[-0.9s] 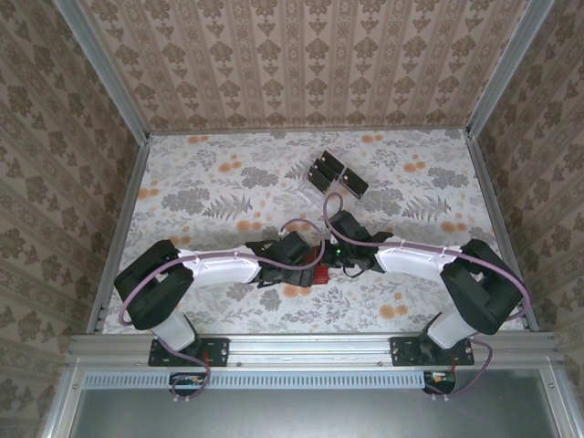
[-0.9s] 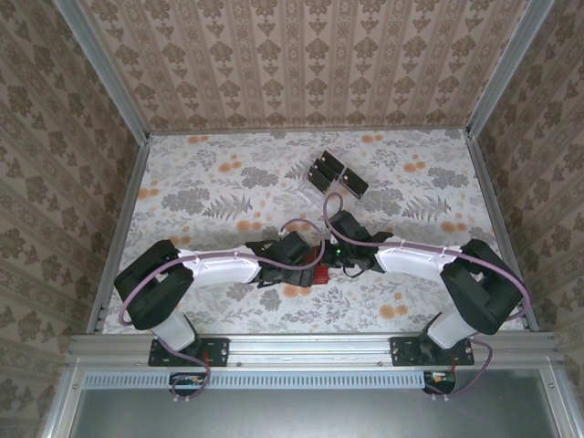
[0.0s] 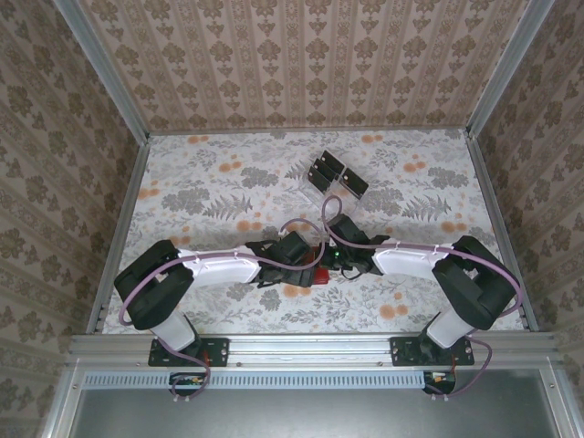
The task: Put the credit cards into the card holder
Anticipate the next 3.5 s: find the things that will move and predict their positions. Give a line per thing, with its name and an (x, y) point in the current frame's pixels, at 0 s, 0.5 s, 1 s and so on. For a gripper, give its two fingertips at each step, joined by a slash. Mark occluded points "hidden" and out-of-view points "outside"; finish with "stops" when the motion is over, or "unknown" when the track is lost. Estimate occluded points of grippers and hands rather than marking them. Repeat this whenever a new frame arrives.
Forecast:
robot's left gripper: (276, 266)/(306, 274) (276, 266)/(306, 274) (275, 264)/(305, 272) (239, 227)/(272, 226) (168, 205)/(204, 195) (162, 220)/(196, 214) (169, 212)/(201, 209) (172, 207)/(203, 205)
robot's right gripper: (317, 260)/(317, 260) (317, 261)/(317, 261) (315, 259)/(319, 260) (301, 233)/(323, 236) (372, 192)/(406, 201) (420, 197)/(454, 210) (408, 201)/(441, 208) (397, 203)/(429, 206)

